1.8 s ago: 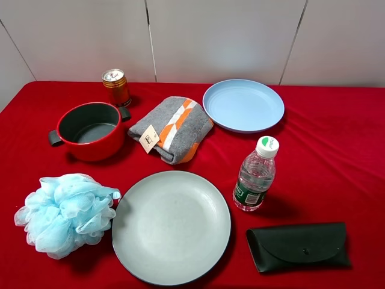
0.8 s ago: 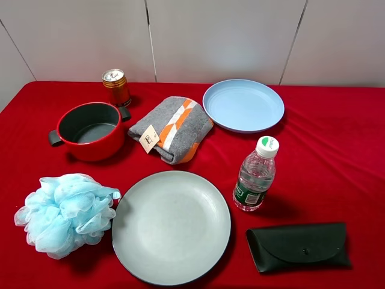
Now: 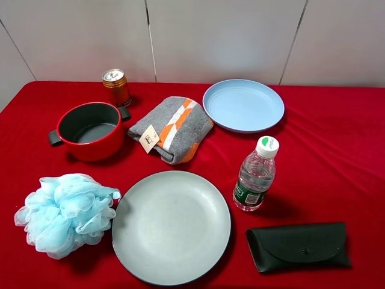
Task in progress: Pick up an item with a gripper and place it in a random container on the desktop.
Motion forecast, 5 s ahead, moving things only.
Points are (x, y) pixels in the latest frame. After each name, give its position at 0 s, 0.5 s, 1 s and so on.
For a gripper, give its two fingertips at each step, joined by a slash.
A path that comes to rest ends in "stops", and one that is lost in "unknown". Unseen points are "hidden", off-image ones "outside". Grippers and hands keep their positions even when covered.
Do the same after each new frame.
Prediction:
black robot gripper: outside outside outside outside (102, 78)/(145, 95) (131, 89)/(169, 109) (140, 106)/(175, 125) (152, 117)/(184, 134) (159, 121)/(180, 134) (165, 126)/(177, 134) (166, 125)/(175, 132)

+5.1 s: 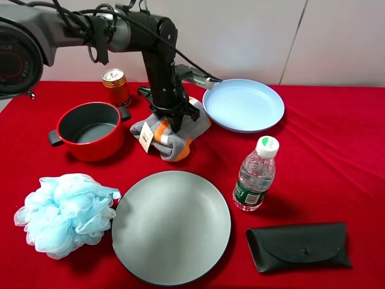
gray towel with orange stripes: (172, 129) (173, 107) (179, 84) (184, 65) (188, 52) (192, 39) (208, 45) (229, 53) (244, 65) (250, 71) (255, 75)
black robot gripper: (166, 124)/(175, 131) (165, 99)/(174, 106) (169, 77)/(179, 83) (173, 58)/(183, 65) (176, 45)/(187, 52) (179, 31)/(190, 38) (196, 39)/(207, 46) (216, 52)/(226, 58) (232, 68)/(242, 74) (243, 76)/(253, 82) (247, 79)/(258, 86)

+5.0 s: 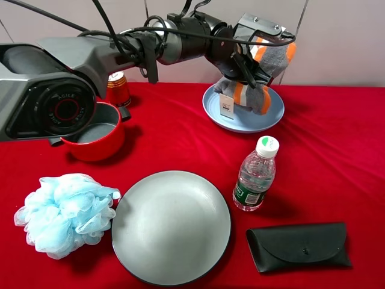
gray towel with orange stripes: (255, 73) (249, 92) (246, 101) stops
black robot gripper: (248, 79)/(257, 85) (237, 77)/(259, 87) (223, 73)/(261, 90) (210, 62)/(260, 86) (173, 49)/(232, 78) (106, 38)/(180, 72) (40, 27)/(127, 67) (3, 21)/(97, 64) outside outside outside

